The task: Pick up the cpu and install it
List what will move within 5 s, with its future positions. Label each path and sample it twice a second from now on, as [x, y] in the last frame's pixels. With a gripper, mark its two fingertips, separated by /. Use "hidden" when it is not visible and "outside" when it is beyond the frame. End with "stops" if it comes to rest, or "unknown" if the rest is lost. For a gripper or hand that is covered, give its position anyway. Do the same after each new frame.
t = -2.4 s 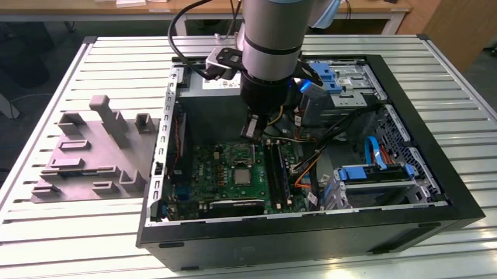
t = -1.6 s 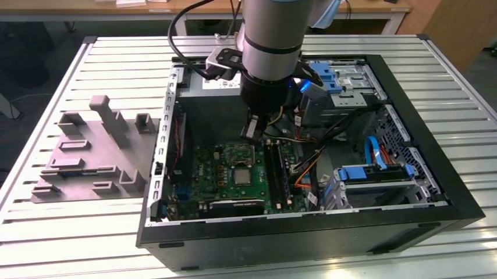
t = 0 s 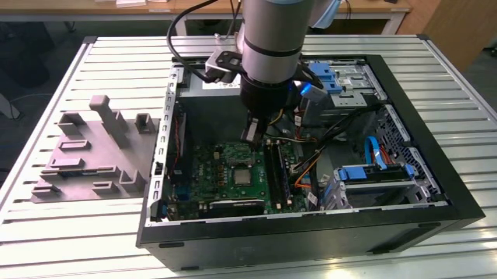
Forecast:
metal CPU socket load plate: [241, 158] [242, 177] stops

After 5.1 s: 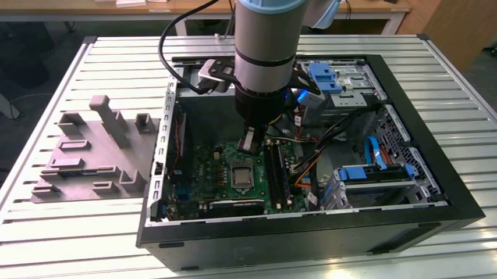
gripper: [256, 155]/[256, 155] [257, 153]/[257, 153] [259, 152]/[259, 153] [261, 151]/[261, 151] [262, 149]/[262, 149] [263, 149]/[262, 149] [263, 149]/[262, 149] [263, 149]/[263, 149] [263, 147]/[263, 147] [264, 145]/[264, 146] [266, 144]/[266, 144]

